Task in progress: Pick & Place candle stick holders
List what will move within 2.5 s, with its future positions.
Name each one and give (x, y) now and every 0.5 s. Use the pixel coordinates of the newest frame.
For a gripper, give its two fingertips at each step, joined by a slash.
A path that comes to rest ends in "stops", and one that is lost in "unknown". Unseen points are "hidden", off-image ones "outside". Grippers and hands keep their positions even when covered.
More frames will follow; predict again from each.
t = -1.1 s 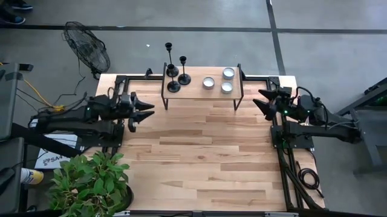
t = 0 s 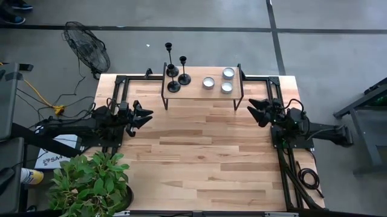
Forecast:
robot's right gripper: (247, 107)/(248, 100) (244, 114)/(246, 105) (242, 116)/(245, 105) stops

